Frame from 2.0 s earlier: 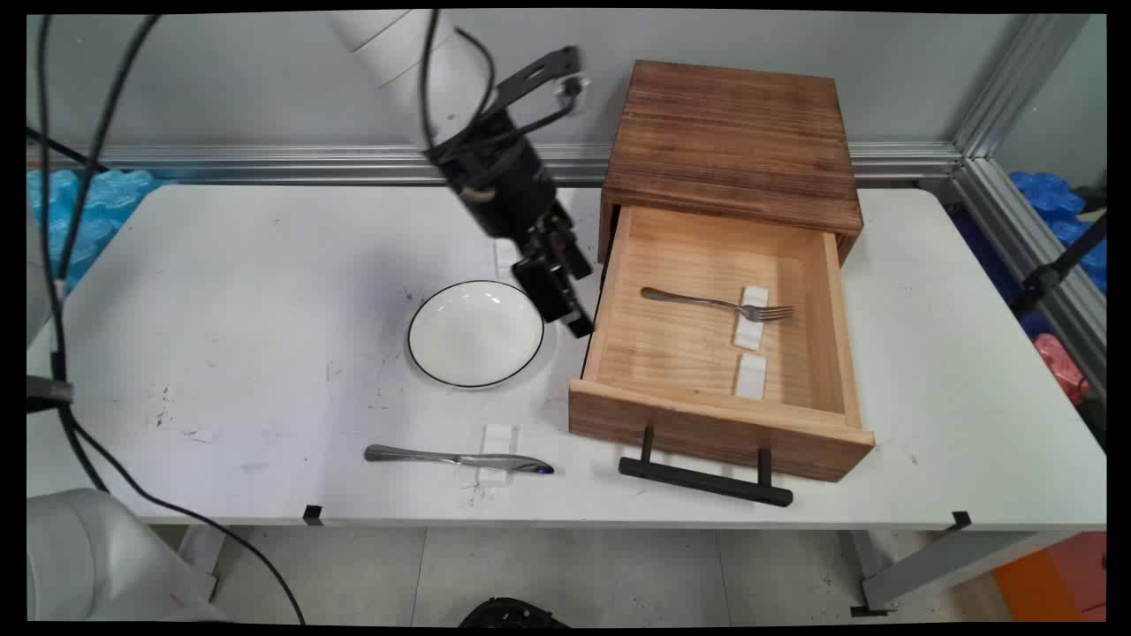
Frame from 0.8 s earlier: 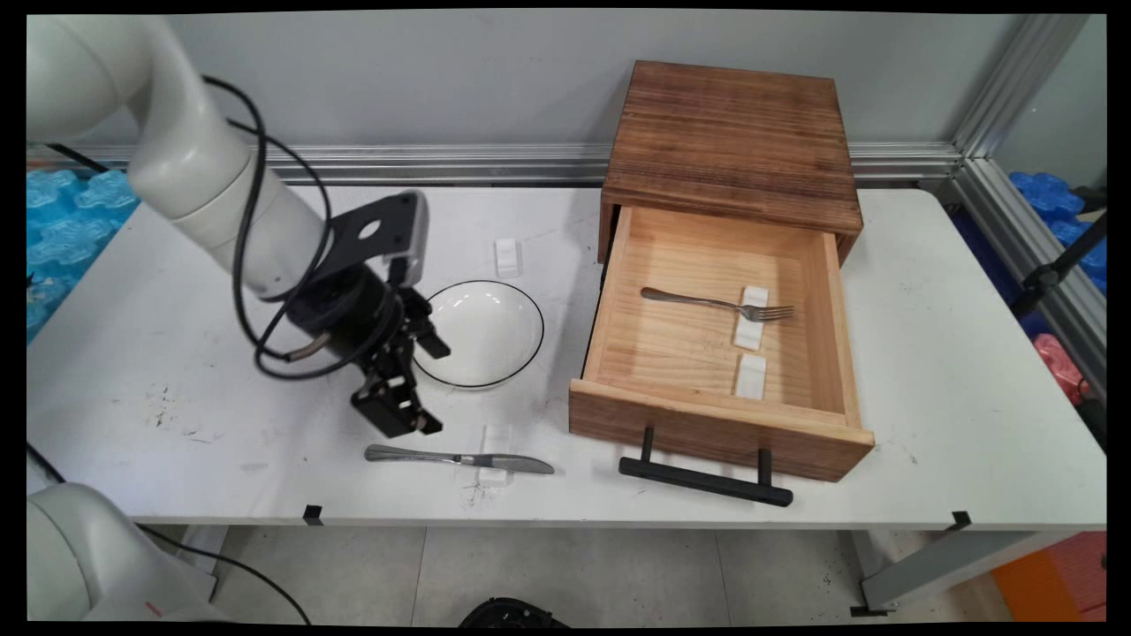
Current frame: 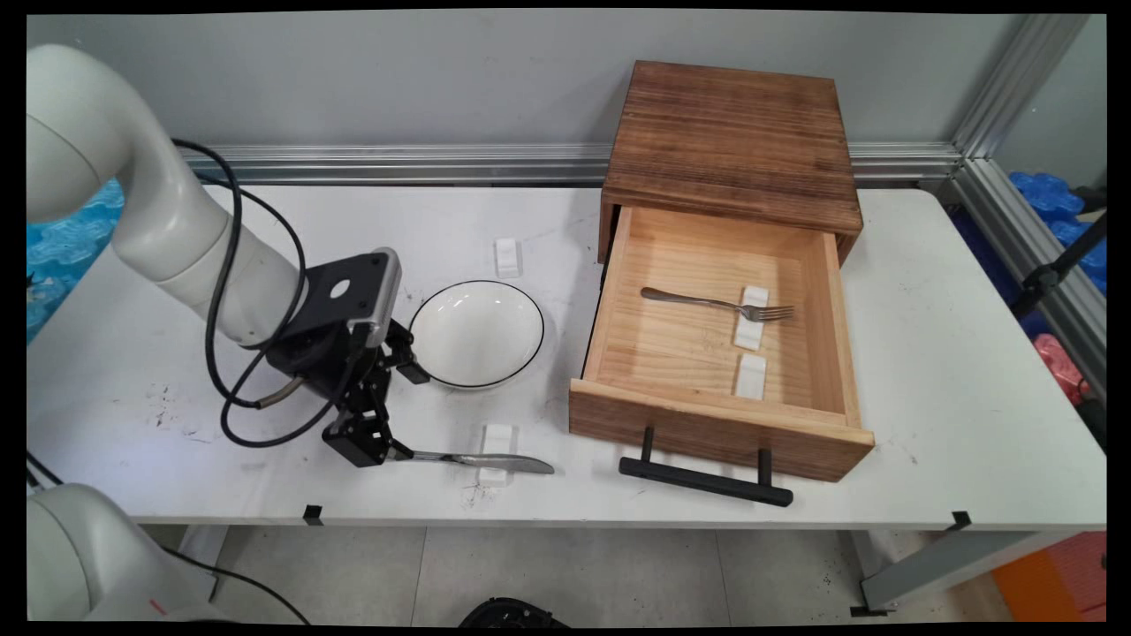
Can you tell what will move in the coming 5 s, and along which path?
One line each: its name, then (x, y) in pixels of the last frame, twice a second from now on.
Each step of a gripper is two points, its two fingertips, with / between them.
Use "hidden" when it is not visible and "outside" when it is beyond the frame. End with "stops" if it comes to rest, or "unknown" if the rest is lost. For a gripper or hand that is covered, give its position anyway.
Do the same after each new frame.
black robot gripper: (412, 456)/(428, 378) (420, 471)/(436, 393) (432, 479)/(445, 402) (438, 483)/(452, 408) (441, 487)/(457, 412) (439, 493)/(458, 417) (440, 492)/(460, 417) (443, 487)/(461, 419) (450, 473)/(459, 439) (454, 465)/(457, 452) (454, 459)/(458, 447)

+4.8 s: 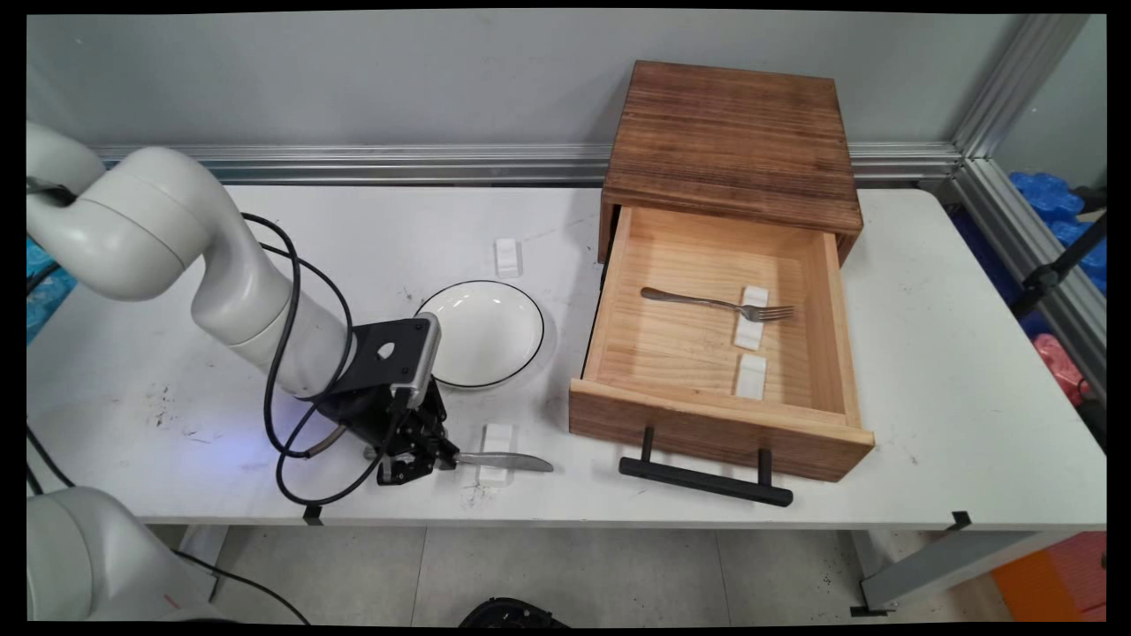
silver table knife: (459, 459) (463, 444) (453, 422) (472, 378) (516, 322) (578, 270) (660, 234) (708, 248) (729, 278) (730, 302) (728, 321)
black robot gripper: (452, 465)/(456, 452) (457, 451)/(461, 439) (447, 429)/(450, 417) (464, 386)/(467, 373) (507, 331)/(508, 317) (569, 281)/(569, 267) (650, 245)/(650, 231) (699, 257)/(699, 243) (716, 287)/(717, 273) (715, 311)/(717, 296) (712, 330)/(715, 316)

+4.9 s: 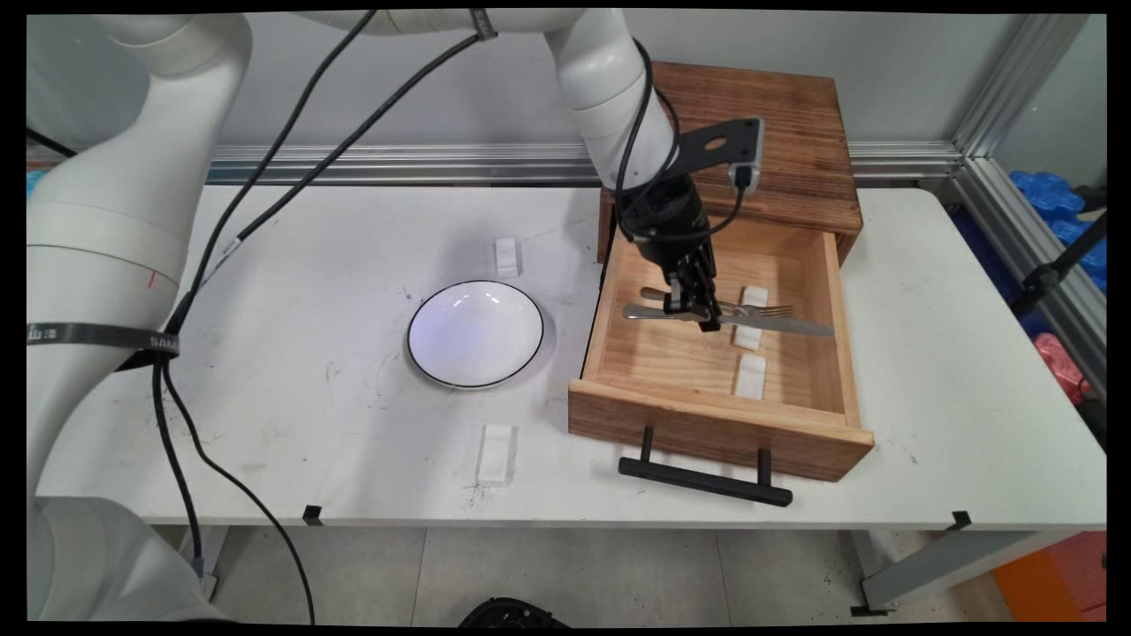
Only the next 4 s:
silver table knife: (728, 318) (726, 330) (725, 343) (725, 353) (725, 363) (724, 371) (723, 379) stops
black robot gripper: (712, 327)/(716, 313) (711, 338)/(714, 324) (709, 350)/(712, 336) (709, 359)/(712, 346) (709, 368)/(712, 356) (708, 376)/(711, 364) (707, 384)/(711, 372) (707, 387)/(711, 369) (705, 398)/(715, 350)

